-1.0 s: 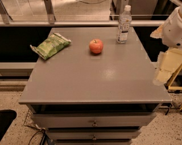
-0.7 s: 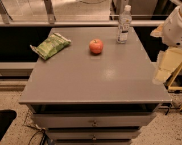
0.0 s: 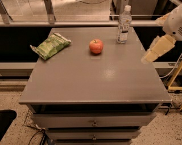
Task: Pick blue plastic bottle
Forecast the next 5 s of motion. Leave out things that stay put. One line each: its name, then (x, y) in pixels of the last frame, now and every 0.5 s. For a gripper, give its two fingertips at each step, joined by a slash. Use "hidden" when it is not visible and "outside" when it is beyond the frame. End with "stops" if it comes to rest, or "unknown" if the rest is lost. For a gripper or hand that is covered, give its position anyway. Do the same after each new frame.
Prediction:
robot gripper: (144, 61)/(156, 21) (135, 50)/(154, 16) (128, 45)/(153, 15) (127, 42)/(155, 15) (126, 42)/(154, 14) (123, 38)/(152, 16) (120, 36)/(148, 16) (119, 34)/(145, 17) (119, 32)/(142, 17) (118, 29)/(138, 18) (114, 25)/(127, 18)

